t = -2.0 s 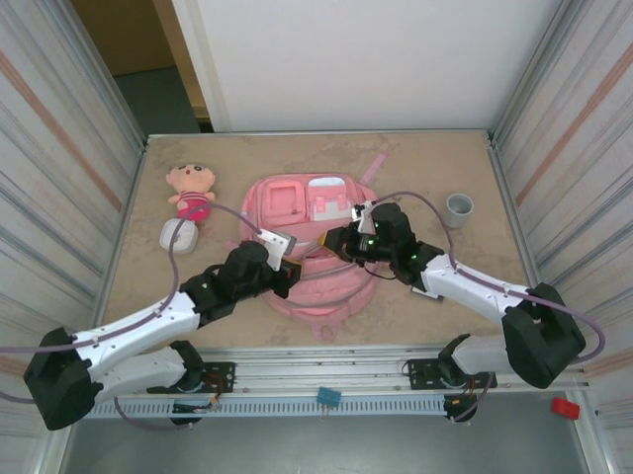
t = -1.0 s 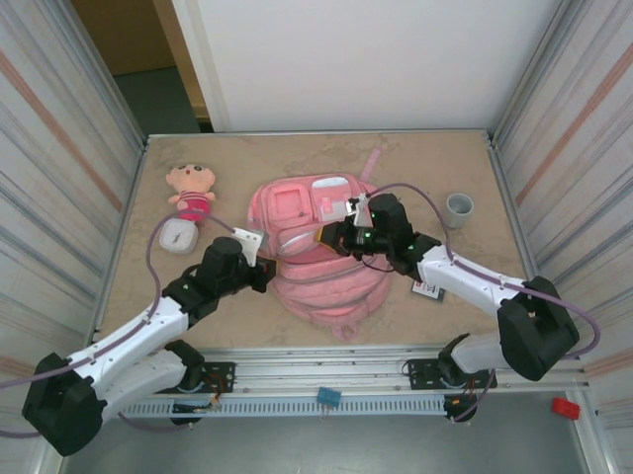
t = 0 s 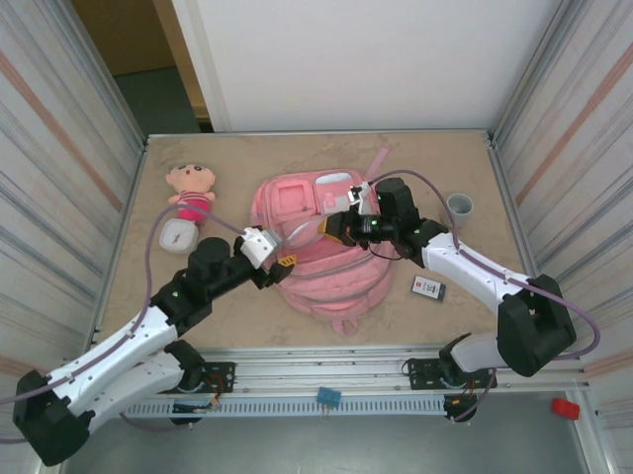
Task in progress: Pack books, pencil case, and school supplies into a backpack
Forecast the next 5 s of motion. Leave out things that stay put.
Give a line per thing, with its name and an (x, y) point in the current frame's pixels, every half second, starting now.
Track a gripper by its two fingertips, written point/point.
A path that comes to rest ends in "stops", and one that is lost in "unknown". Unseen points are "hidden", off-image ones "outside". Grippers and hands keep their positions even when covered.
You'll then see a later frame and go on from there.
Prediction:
small black and white box: (428, 288) (428, 288) (428, 288) (428, 288) (428, 288) (428, 288) (428, 288) (428, 287) (425, 280) (417, 268) (407, 256)
robot's left gripper: (275, 233)/(293, 254) (297, 226)/(302, 233) (282, 219)/(284, 221) (272, 217)/(283, 225) (264, 222)/(287, 236) (252, 257)/(276, 265) (247, 260)/(270, 267) (243, 263)/(266, 271) (243, 264)/(267, 271) (256, 245)/(278, 263) (287, 245)/(297, 275)
robot's right gripper: (319, 230)/(320, 231) (317, 227)/(324, 233) (384, 222)/(396, 230) (428, 217)/(448, 229) (416, 228)/(444, 220) (413, 294)/(428, 265) (426, 304)/(430, 276) (427, 301)/(430, 273) (426, 294)/(428, 277) (412, 266)/(419, 247) (394, 258)/(405, 240)

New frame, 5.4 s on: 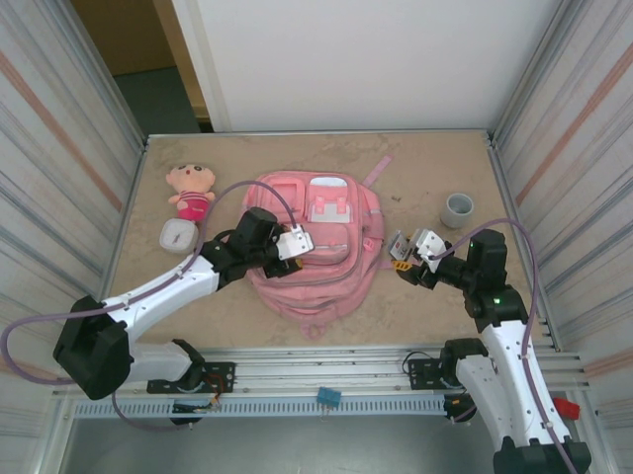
pink backpack: (311, 247) (320, 253) (329, 262) stops
small black and white box: (399, 246) (391, 254) (367, 272) (346, 263) (335, 252) (337, 252) (339, 254) (339, 255) (339, 255) hidden hidden
robot's left gripper: (290, 237)/(298, 258) (312, 242)/(313, 244) (326, 246)/(326, 248) (326, 242)/(327, 243) (326, 240)/(328, 241) (329, 248)/(330, 250) (321, 242)/(329, 263) (266, 246)/(275, 272) (280, 257)/(284, 281) (291, 274)/(292, 275) (290, 276)/(290, 277)
robot's right gripper: (393, 259)/(404, 241) (386, 265)/(395, 246) (370, 285)/(374, 263) (348, 285)/(350, 259) (354, 277)/(360, 253) (351, 268)/(361, 240) (353, 252)/(354, 250) (356, 256)/(357, 254) (356, 255)/(356, 253) (357, 256)/(358, 249) (332, 290)/(333, 266)

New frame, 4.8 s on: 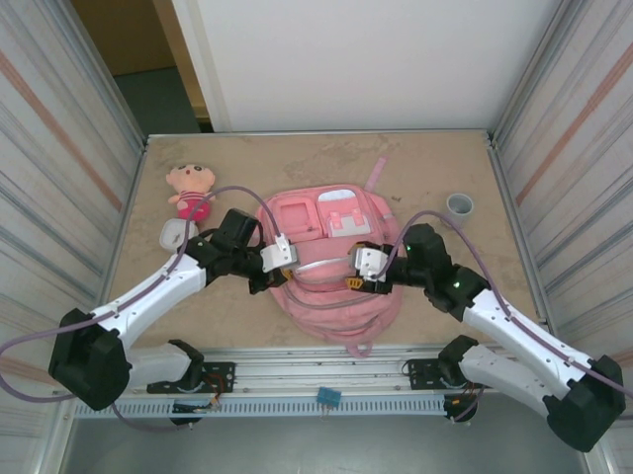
robot's left gripper: (289, 276)/(290, 277) (291, 278)/(291, 278) (290, 285)/(290, 286) (293, 285)/(293, 285) (305, 291)/(309, 303) (304, 264)/(306, 293) (317, 275)/(317, 276) (314, 277)/(314, 278) (313, 278)/(313, 279) (312, 278)/(313, 279) (310, 274)/(310, 275)
robot's right gripper: (346, 277)/(349, 254) (320, 291)/(320, 279) (312, 287)/(312, 285) (316, 275)/(316, 272) (319, 275)/(319, 273) (336, 282)/(336, 280) (343, 273)/(343, 270) (346, 259)/(353, 242) (345, 291)/(357, 287) (328, 285)/(338, 283) (342, 283)/(343, 283)

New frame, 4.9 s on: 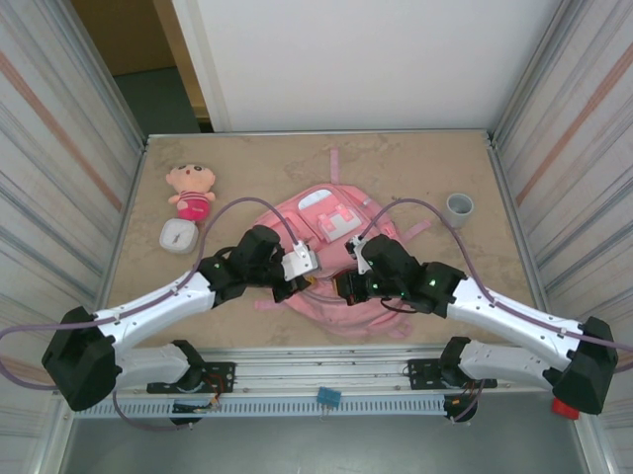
pink backpack: (333, 261) (330, 263) (327, 264) stops
robot's left gripper: (312, 276)/(312, 277) (303, 273)/(306, 282) (333, 269)/(337, 290) (336, 283)/(337, 286) (336, 285)/(336, 287) (315, 279)/(316, 281) (307, 275)/(312, 299) (328, 276)/(330, 294) (322, 276)/(322, 277) (320, 269)/(324, 291) (339, 281)/(339, 281)
robot's right gripper: (336, 285)/(336, 285) (360, 283)/(361, 283) (357, 288)/(358, 287) (364, 283)/(365, 283) (359, 285)/(362, 285) (372, 274)/(373, 274) (344, 292)/(345, 292) (343, 293)/(344, 292) (364, 276)/(365, 275) (355, 287)/(356, 287) (354, 289)/(355, 288)

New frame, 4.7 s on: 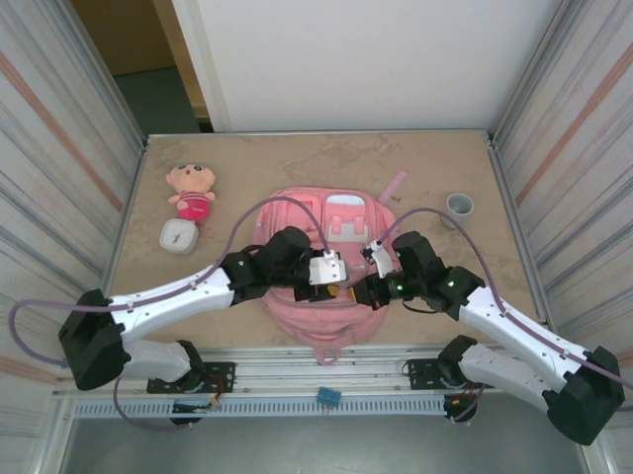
robot's left gripper: (334, 265)/(337, 287) (332, 278)/(332, 279) (330, 281)/(330, 282) (332, 285)/(332, 286) (333, 282)/(333, 283) (330, 278)/(331, 279) (329, 281)/(329, 282) (298, 253)/(316, 277) (261, 258)/(288, 267) (278, 262)/(302, 276) (309, 276)/(320, 306)
robot's right gripper: (349, 293)/(349, 293) (367, 277)/(367, 276) (363, 269)/(364, 269) (360, 270)/(361, 271) (359, 268)/(360, 268) (355, 273)/(356, 273) (363, 266)/(364, 266) (361, 236)/(386, 239) (346, 260)/(372, 262) (322, 274)/(344, 277) (359, 254)/(379, 261)

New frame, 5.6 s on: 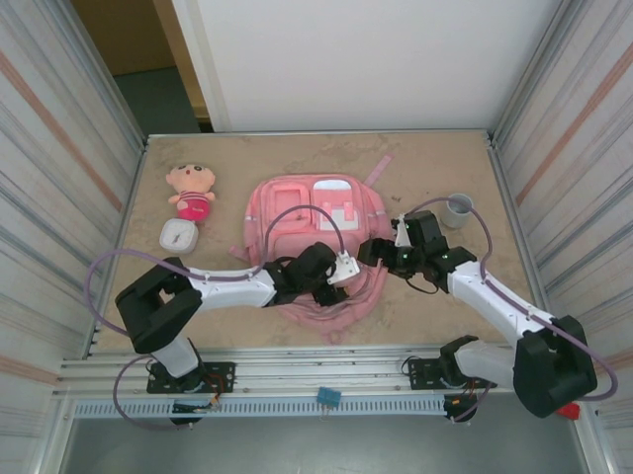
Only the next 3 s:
robot's left gripper: (331, 258)/(344, 286) (309, 222)/(331, 253) (184, 225)/(224, 227) (183, 245)/(218, 244) (183, 216)/(217, 215) (185, 221)/(219, 220) (186, 222)/(219, 221)
robot's right gripper: (358, 255)/(379, 263) (368, 223)/(391, 231) (423, 204)/(454, 213) (418, 228)/(449, 230) (412, 229)/(442, 227) (418, 221)/(450, 221) (419, 221)/(450, 222)

